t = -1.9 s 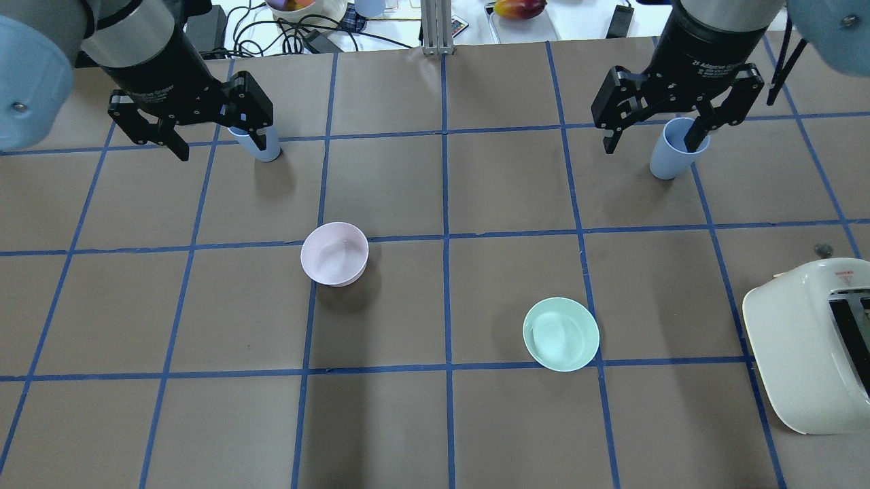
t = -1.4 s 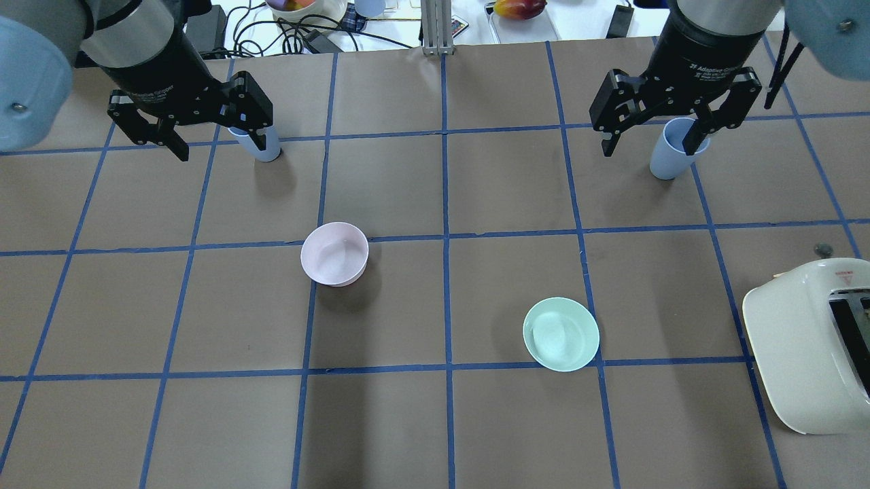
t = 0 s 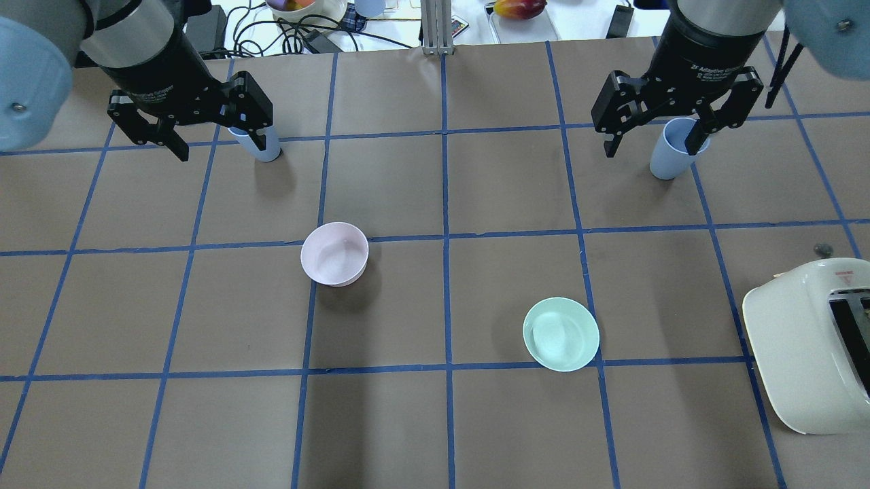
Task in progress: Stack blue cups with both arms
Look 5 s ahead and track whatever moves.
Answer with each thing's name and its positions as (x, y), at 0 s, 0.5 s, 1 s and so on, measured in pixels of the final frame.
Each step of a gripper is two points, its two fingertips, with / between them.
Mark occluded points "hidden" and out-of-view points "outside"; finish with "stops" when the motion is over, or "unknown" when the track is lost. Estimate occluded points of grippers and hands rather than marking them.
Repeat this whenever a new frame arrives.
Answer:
blue cup: (254, 132) (254, 132) (254, 132) (254, 132) (254, 132) (254, 132) (254, 132) (255, 131) (259, 125) (345, 137) (413, 156)
robot's left gripper: (191, 156)/(261, 145) (191, 156)/(261, 145) (194, 153)/(263, 143) (223, 117)/(283, 112) (242, 85)/(291, 85) (254, 107)/(298, 108) (249, 120)/(292, 122) (262, 124)/(282, 125) (275, 118)/(277, 118) (354, 108)/(356, 108) (448, 149)/(450, 149)
robot's right gripper: (610, 152)/(685, 150) (609, 149)/(683, 148) (609, 150)/(683, 149) (611, 150)/(686, 148) (615, 151)/(689, 150) (661, 116)/(725, 110) (690, 97)/(743, 88) (688, 107)/(735, 100) (680, 127)/(724, 120) (685, 144)/(706, 140) (700, 148)/(703, 147)

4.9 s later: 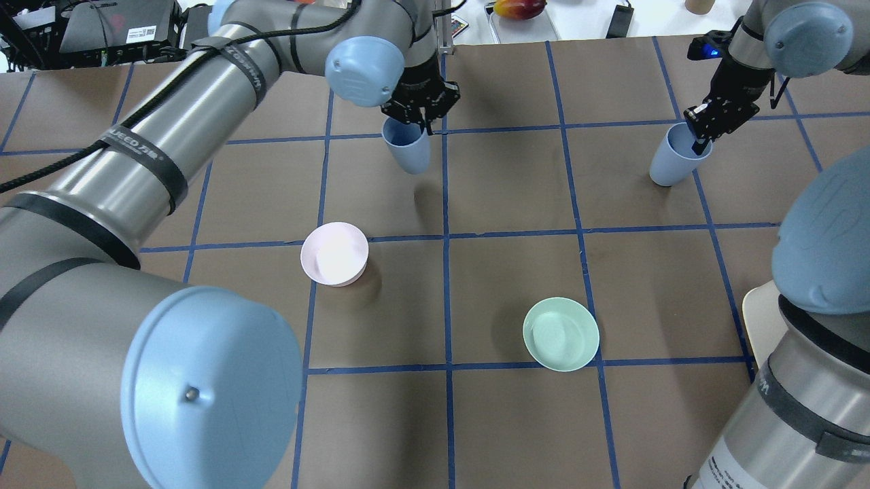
blue cup: (406, 145) (429, 181) (443, 209) (442, 217) stops
blue cup: (678, 153) (682, 136) (681, 123) (664, 115) (628, 111) (557, 131) (481, 166) (445, 185) (439, 188) stops
robot's left gripper: (423, 130)/(425, 130) (469, 183)/(471, 183) (462, 198)/(465, 198) (453, 200)/(471, 198) (405, 156)/(462, 146) (318, 124)/(386, 117) (243, 171)/(313, 166) (208, 154)/(276, 154) (204, 143)/(272, 141) stops
robot's right gripper: (698, 150)/(700, 150) (708, 130)/(711, 130) (703, 121)/(706, 120) (685, 110)/(687, 110) (653, 107)/(655, 107) (583, 127)/(586, 126) (504, 170)/(507, 170) (463, 185)/(466, 185) (462, 188)/(465, 188) (464, 187)/(467, 187) (464, 186)/(473, 186)

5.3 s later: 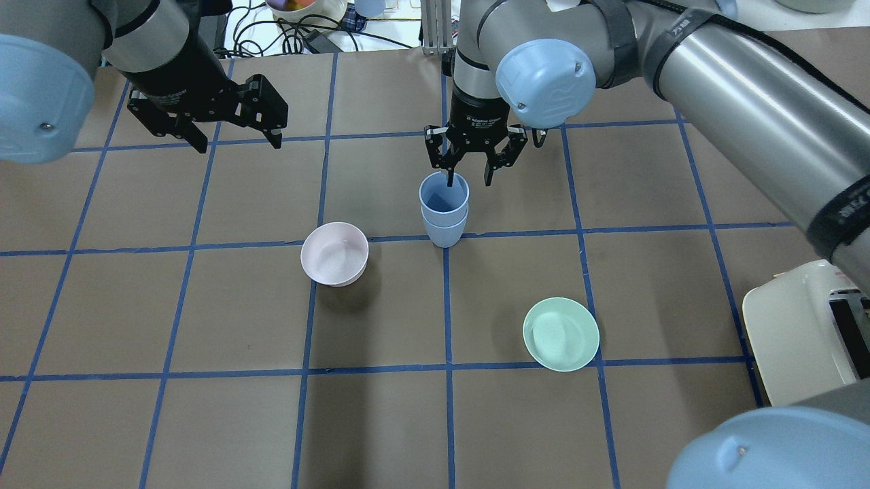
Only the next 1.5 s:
robot's right gripper: (453, 182)/(486, 182) (483, 135)/(541, 138) (560, 123)/(623, 118) (599, 154)/(668, 149)

